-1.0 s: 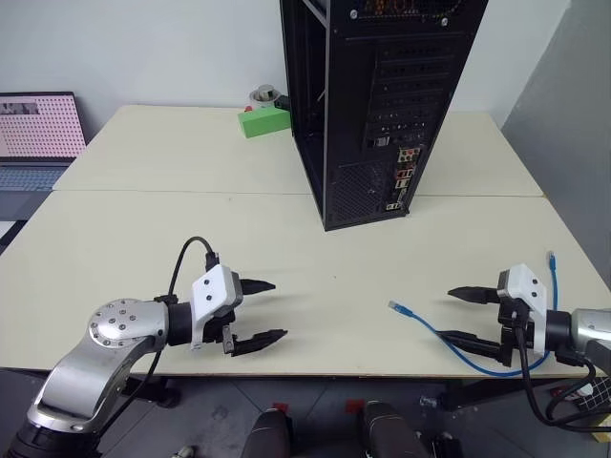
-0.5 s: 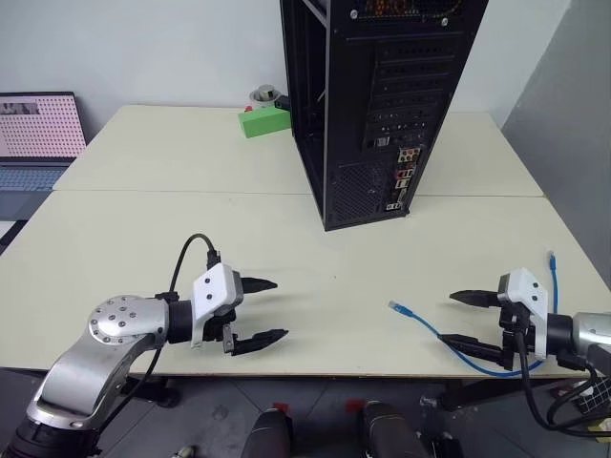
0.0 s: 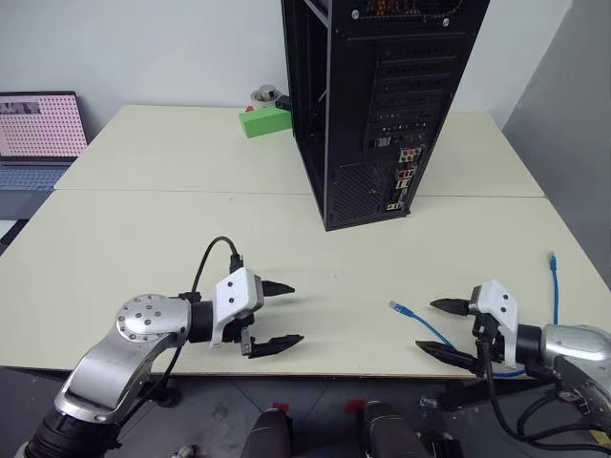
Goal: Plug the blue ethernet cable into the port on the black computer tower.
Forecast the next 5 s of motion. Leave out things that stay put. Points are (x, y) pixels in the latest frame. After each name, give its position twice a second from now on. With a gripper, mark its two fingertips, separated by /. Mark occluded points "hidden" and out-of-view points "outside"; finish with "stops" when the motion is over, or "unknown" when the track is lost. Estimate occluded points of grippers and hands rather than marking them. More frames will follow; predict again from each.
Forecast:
blue ethernet cable: (494, 336) (494, 336) (492, 337) (474, 314) (456, 309) (455, 311) (454, 312) (455, 309) (453, 307) (453, 308) (453, 312)
left gripper: (295, 290)/(304, 337) (304, 297)/(310, 344) (307, 289)/(316, 333) (336, 287)/(341, 332) (347, 287)/(349, 322) (347, 296)/(348, 315) (348, 302)/(348, 310) (353, 290)/(351, 302) (356, 280)/(350, 293) (355, 278)/(350, 291) (355, 282)/(349, 300)
right gripper: (430, 303)/(415, 343) (421, 304)/(405, 338) (410, 314)/(407, 323) (385, 299)/(386, 305) (361, 300)/(363, 306) (363, 301)/(363, 313) (368, 299)/(366, 322) (372, 283)/(365, 318) (360, 282)/(351, 311) (359, 285)/(350, 300) (356, 290)/(349, 299)

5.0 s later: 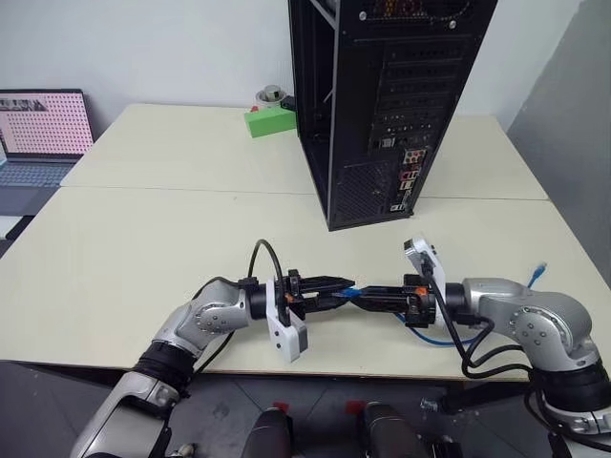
blue ethernet cable: (453, 312) (463, 298) (467, 275) (473, 265) (474, 264) (474, 264) (475, 264) (470, 261) (468, 260) stops
left gripper: (355, 282)/(349, 300) (329, 260)/(336, 289) (327, 229)/(358, 253) (327, 221)/(363, 243) (326, 221)/(362, 243) (325, 222)/(362, 244) (325, 222)/(361, 244) (324, 223)/(360, 245) (324, 223)/(359, 245) (324, 223)/(360, 246) (322, 218)/(359, 241)
right gripper: (356, 290)/(349, 299) (382, 256)/(375, 261) (403, 209)/(397, 214) (412, 186)/(406, 190) (412, 180)/(406, 185) (413, 182)/(407, 187) (413, 184)/(408, 189) (409, 179)/(403, 184) (406, 178)/(400, 183) (404, 178)/(398, 183) (405, 179)/(395, 186)

